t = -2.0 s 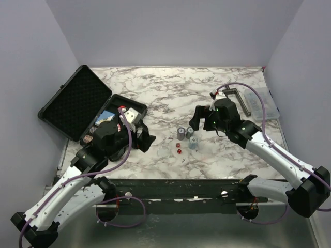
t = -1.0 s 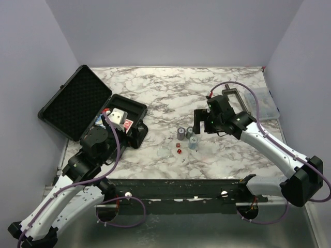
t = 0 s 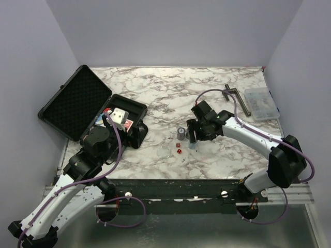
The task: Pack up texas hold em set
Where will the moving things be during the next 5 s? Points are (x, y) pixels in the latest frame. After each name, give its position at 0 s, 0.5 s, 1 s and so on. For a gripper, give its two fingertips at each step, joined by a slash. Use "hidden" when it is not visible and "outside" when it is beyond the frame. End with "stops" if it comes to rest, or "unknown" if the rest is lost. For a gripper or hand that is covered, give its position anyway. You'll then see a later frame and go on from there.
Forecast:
light blue poker chip stack: (193, 143) (193, 143) (192, 143) (192, 143) (192, 143) (191, 142) (189, 140) (183, 142) (178, 147) (173, 151) (168, 154)
robot's left gripper: (125, 122)/(144, 129) (125, 122)/(144, 129) (125, 122)/(144, 129) (125, 122)/(143, 129) (125, 122)/(143, 129) (124, 122)/(143, 129) (129, 124)/(147, 132) (141, 130)/(154, 144) (157, 143)/(163, 161) (164, 148)/(170, 166) (164, 145)/(170, 161)
robot's right gripper: (191, 142)/(204, 139) (189, 142)/(199, 140) (190, 142)/(197, 140) (189, 142)/(197, 140) (188, 143)/(197, 140) (189, 142)/(196, 141) (187, 139)/(194, 137) (182, 141)/(188, 139) (177, 145)/(182, 143) (173, 150)/(178, 148) (169, 153)/(174, 151)

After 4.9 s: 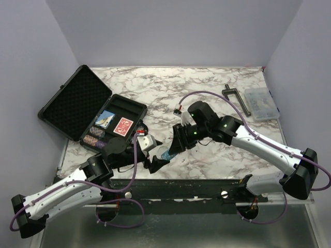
light blue poker chip stack: (169, 154) (168, 154) (168, 154) (167, 154) (165, 153) (162, 150) (152, 135) hidden hidden (119, 137) (114, 136)
robot's left gripper: (163, 145)/(170, 161) (166, 148)/(171, 161) (168, 151)/(171, 160) (168, 152)/(171, 159) (167, 153)/(170, 160) (163, 150)/(167, 155) (151, 138)/(157, 137) (136, 137)/(141, 132) (120, 138)/(124, 132) (116, 140)/(119, 135) (112, 140)/(115, 134)
robot's right gripper: (170, 153)/(174, 151) (168, 154)/(172, 152) (168, 155)/(172, 152) (167, 155)/(172, 152) (165, 143)/(177, 138) (185, 126)/(201, 126) (190, 125)/(206, 127) (191, 126)/(207, 129) (191, 128)/(207, 131) (192, 130)/(208, 133) (194, 130)/(210, 133)

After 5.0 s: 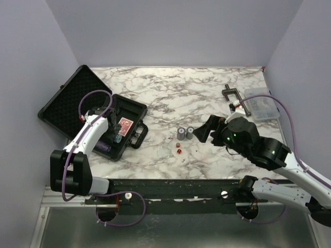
robot's left gripper: (112, 140)/(115, 134) (109, 141)/(112, 135) (108, 140)/(111, 135) (108, 139)/(111, 134) (107, 140)/(111, 132) (105, 139)/(110, 129) (113, 144)/(121, 138) (121, 139)/(124, 138) (117, 139)/(119, 137) (115, 140)/(120, 136) (107, 134)/(122, 124)

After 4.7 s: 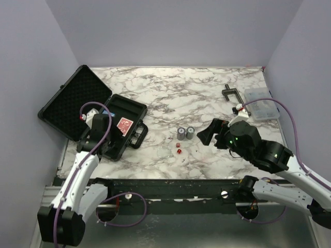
robot's left gripper: (110, 138)/(119, 131) (107, 129)/(124, 122) (112, 129)/(129, 129) (114, 129)/(131, 130) stops
robot's right gripper: (199, 133)/(215, 136) (198, 132)/(215, 134) (192, 133)/(210, 134) (184, 143)/(202, 136) (188, 143)/(202, 136) (188, 136)/(200, 132) (187, 134)/(197, 130) (186, 133)/(196, 129) (187, 132)/(194, 129) (188, 131)/(194, 129) (186, 131)/(197, 126)

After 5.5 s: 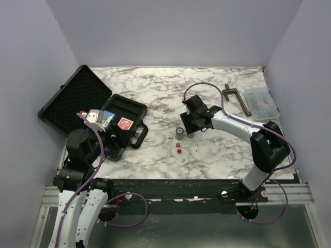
gray-green poker chip stack: (191, 132) (191, 132) (195, 128) (201, 124) (201, 127) (194, 137) (187, 146) (183, 150) (182, 145) (182, 141) (183, 139)
robot's left gripper: (116, 129)/(132, 130) (116, 129)/(132, 130) (117, 129)/(133, 130) (121, 129)/(135, 130) (135, 119)/(149, 126) (148, 117)/(159, 130) (160, 121)/(167, 138) (171, 126)/(174, 146) (176, 132)/(178, 150) (180, 135)/(183, 149) (180, 135)/(184, 146)
robot's right gripper: (187, 131)/(196, 128) (189, 131)/(194, 129) (193, 128)/(199, 126) (200, 120)/(206, 118) (201, 124)/(208, 124) (195, 133)/(201, 132) (189, 141)/(193, 140) (186, 146)/(189, 145) (183, 142)/(187, 141) (182, 139)/(186, 138) (181, 139)/(185, 138)

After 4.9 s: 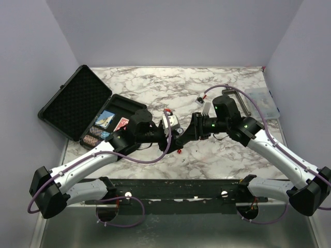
gray-green poker chip stack: (183, 139) (183, 139) (181, 140) (176, 130) (165, 118) (148, 111) (134, 107) (125, 104) (121, 102) (116, 101) (115, 104)
robot's left gripper: (180, 135)/(184, 146) (182, 139)/(184, 145) (180, 140)/(182, 147) (175, 133)/(179, 138) (164, 120)/(169, 121) (144, 109)/(149, 105) (132, 107)/(136, 103) (120, 104)/(124, 99) (115, 103)/(118, 97) (113, 104)/(116, 99) (113, 107)/(116, 102)
robot's right gripper: (181, 139)/(185, 138) (181, 138)/(185, 137) (178, 130)/(190, 128) (191, 119)/(206, 120) (194, 120)/(209, 123) (196, 122)/(211, 126) (196, 123)/(211, 127) (196, 124)/(211, 127) (196, 126)/(211, 129) (198, 128)/(213, 131) (198, 129)/(214, 132)

